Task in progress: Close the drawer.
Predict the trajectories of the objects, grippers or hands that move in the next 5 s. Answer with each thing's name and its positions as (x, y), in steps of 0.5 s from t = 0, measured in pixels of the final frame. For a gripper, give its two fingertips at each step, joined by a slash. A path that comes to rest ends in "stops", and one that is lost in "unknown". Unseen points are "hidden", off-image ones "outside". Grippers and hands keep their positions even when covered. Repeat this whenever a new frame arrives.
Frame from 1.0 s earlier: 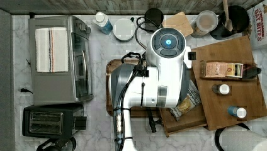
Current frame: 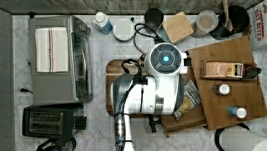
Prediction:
wooden drawer: (181, 94) (181, 94) (181, 94) (181, 94) (181, 94) (181, 94) (182, 93) (188, 92) (202, 88) (215, 84) (215, 84)
bag of potato chips: (183, 101) (183, 101) (183, 101) (183, 101) (183, 101) (183, 101) (184, 100) (189, 99) (202, 96) hidden hidden
robot gripper: (159, 71)/(159, 68) (147, 83)/(146, 81) (139, 92)/(137, 90) (136, 95)/(134, 93) (136, 99)/(134, 97) (137, 102)/(135, 100) (141, 102)/(139, 101) (152, 101)/(150, 99) (170, 94)/(168, 93) (186, 91)/(185, 89) (188, 90)/(186, 88)

